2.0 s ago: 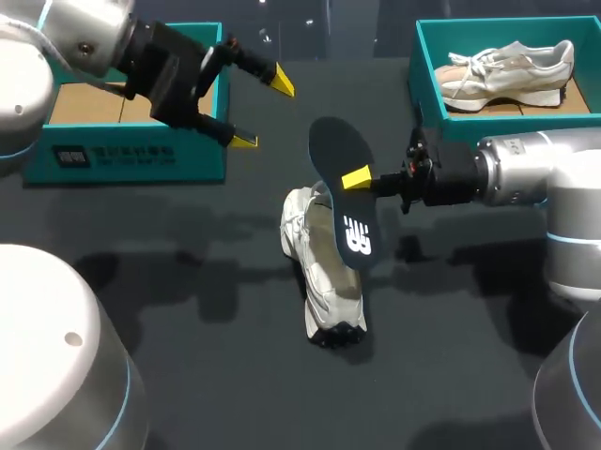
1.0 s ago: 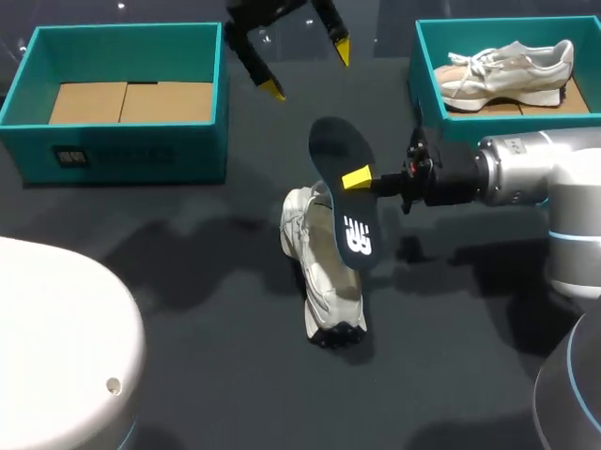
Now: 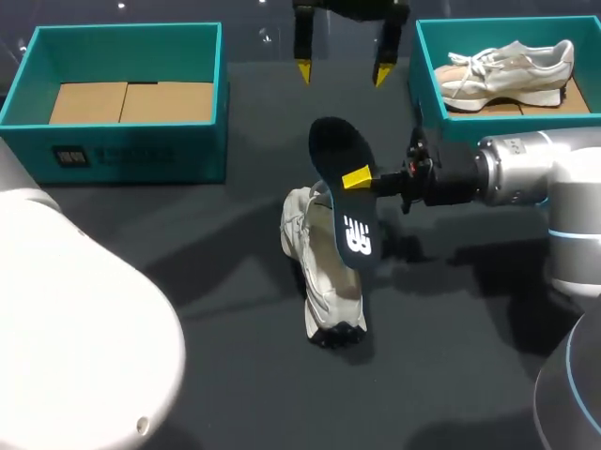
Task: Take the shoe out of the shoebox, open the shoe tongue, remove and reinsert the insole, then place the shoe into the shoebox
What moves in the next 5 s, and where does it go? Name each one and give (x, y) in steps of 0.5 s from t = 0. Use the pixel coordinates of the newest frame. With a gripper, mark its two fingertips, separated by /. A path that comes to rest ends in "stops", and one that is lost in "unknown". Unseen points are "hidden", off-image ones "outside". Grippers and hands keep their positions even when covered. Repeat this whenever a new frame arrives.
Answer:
black and blue insole: (346, 190) (346, 190) (346, 190) (346, 190) (346, 190) (346, 190) (346, 190) (344, 190) (341, 188) (335, 190) (333, 191)
robot's left gripper: (371, 82)/(310, 80) (387, 80)/(327, 80) (369, 80)/(306, 88) (349, 102)/(290, 120) (332, 108)/(280, 138) (323, 100)/(281, 137) (300, 105)/(269, 145) (298, 117)/(276, 162) (313, 136)/(298, 180) (326, 151)/(320, 177) (332, 161)/(329, 173)
robot's right gripper: (342, 183)/(341, 185) (342, 183)/(342, 185) (342, 183)/(342, 185) (342, 183)/(342, 185) (342, 183)/(342, 185) (342, 183)/(342, 185) (342, 183)/(342, 185) (342, 183)/(342, 185) (335, 179)/(335, 181) (329, 182)/(329, 185) (324, 179)/(324, 182)

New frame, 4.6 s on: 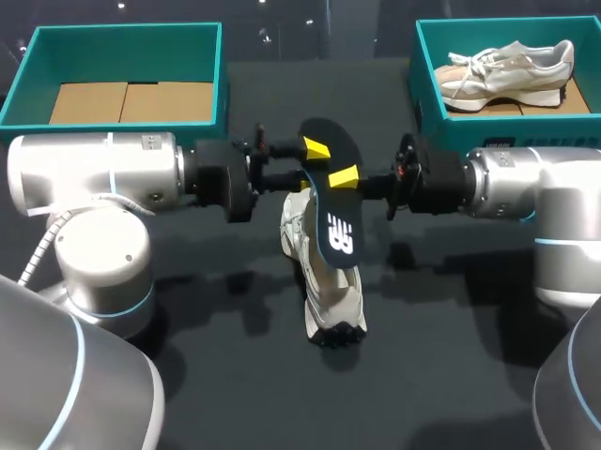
black and blue insole: (334, 190) (332, 191) (330, 191) (324, 197) (314, 208) (303, 216) (288, 219) (289, 218) (291, 227) (301, 228) (309, 233)
robot's left gripper: (328, 156)/(324, 176) (333, 162)/(331, 173) (337, 165)/(335, 171) (338, 167)/(337, 170) (327, 175)/(327, 178) (315, 194)/(314, 197) (304, 198)/(303, 201) (304, 197)/(303, 200) (304, 218)/(303, 222) (312, 243)/(311, 247) (324, 244)/(324, 248)
robot's right gripper: (328, 181)/(328, 184) (324, 179)/(324, 181) (323, 180)/(323, 183) (324, 181)/(323, 185) (354, 182)/(349, 208) (367, 193)/(363, 214) (378, 208)/(382, 215) (379, 208)/(382, 212) (409, 252)/(411, 230) (412, 281)/(414, 237) (405, 288)/(405, 238)

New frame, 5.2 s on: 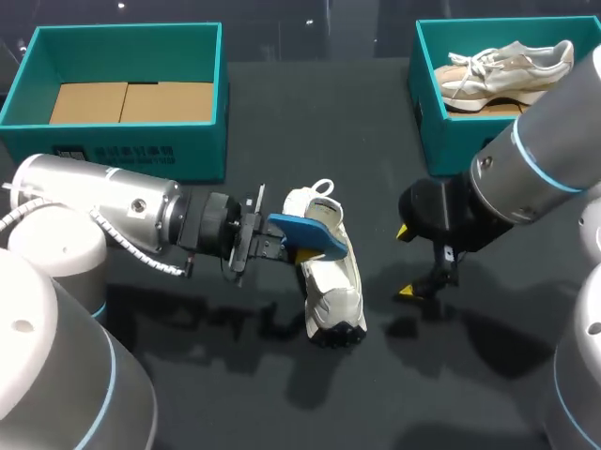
black and blue insole: (310, 238) (313, 251) (317, 258) (322, 258) (326, 259) (332, 258) (334, 254) (333, 256) (331, 262) (331, 259) (332, 264)
robot's left gripper: (326, 249)/(325, 252) (330, 259)/(329, 263) (337, 260)/(336, 263) (337, 261)/(337, 265) (345, 261)/(344, 265) (350, 262)/(350, 266) (349, 261)/(350, 264) (346, 259)/(347, 262) (342, 263)/(342, 267) (339, 263)/(340, 266) (340, 255)/(342, 266)
robot's right gripper: (405, 294)/(402, 245) (390, 292)/(386, 246) (378, 299)/(373, 255) stops

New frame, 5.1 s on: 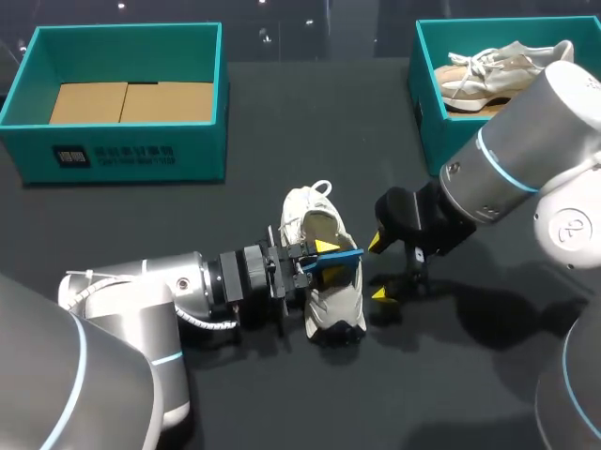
robot's left gripper: (340, 253)/(343, 267) (339, 250)/(343, 266) (342, 262)/(342, 265) (335, 260)/(335, 264) (343, 251)/(344, 262) (342, 260)/(343, 268) (336, 264)/(336, 267) (340, 257)/(340, 263) (341, 257)/(342, 273) (339, 270)/(339, 273) (345, 263)/(345, 274)

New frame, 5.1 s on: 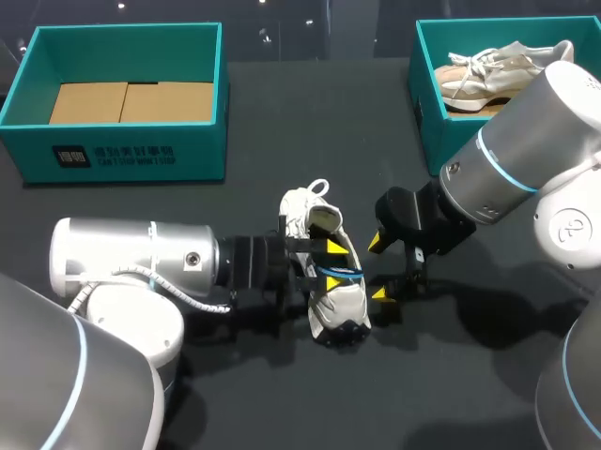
robot's left gripper: (346, 258)/(346, 277) (342, 275)/(342, 278) (343, 265)/(342, 277) (333, 263)/(329, 288) (313, 257)/(304, 283) (281, 252)/(265, 275) (231, 234)/(230, 234) (231, 228)/(231, 228) (271, 226)/(271, 226) (303, 231)/(303, 231) (324, 268)/(324, 268)
robot's right gripper: (377, 299)/(373, 256) (377, 299)/(373, 256) (377, 299)/(373, 256) (379, 298)/(375, 255) (419, 291)/(415, 248) (443, 289)/(437, 245) (443, 289)/(438, 245) (468, 289)/(463, 247) (486, 291)/(480, 249) stops

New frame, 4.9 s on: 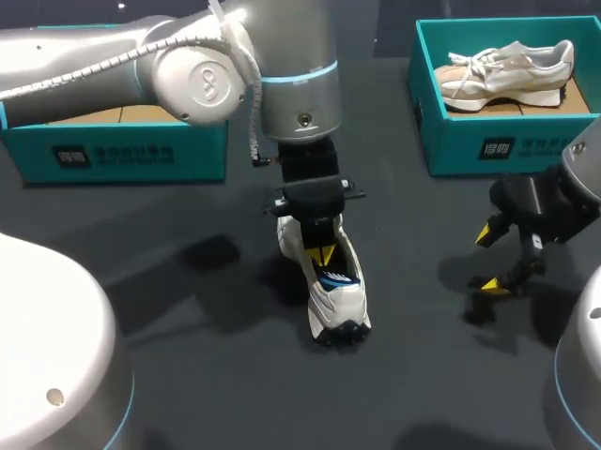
robot's left gripper: (322, 262)/(322, 262) (325, 284)/(325, 284) (338, 289)/(338, 289) (344, 298)/(344, 298) (351, 294)/(351, 294) (346, 313)/(346, 313) (345, 299)/(345, 299) (329, 307)/(329, 307) (336, 294)/(336, 294) (329, 271)/(329, 271) (334, 263)/(324, 266)

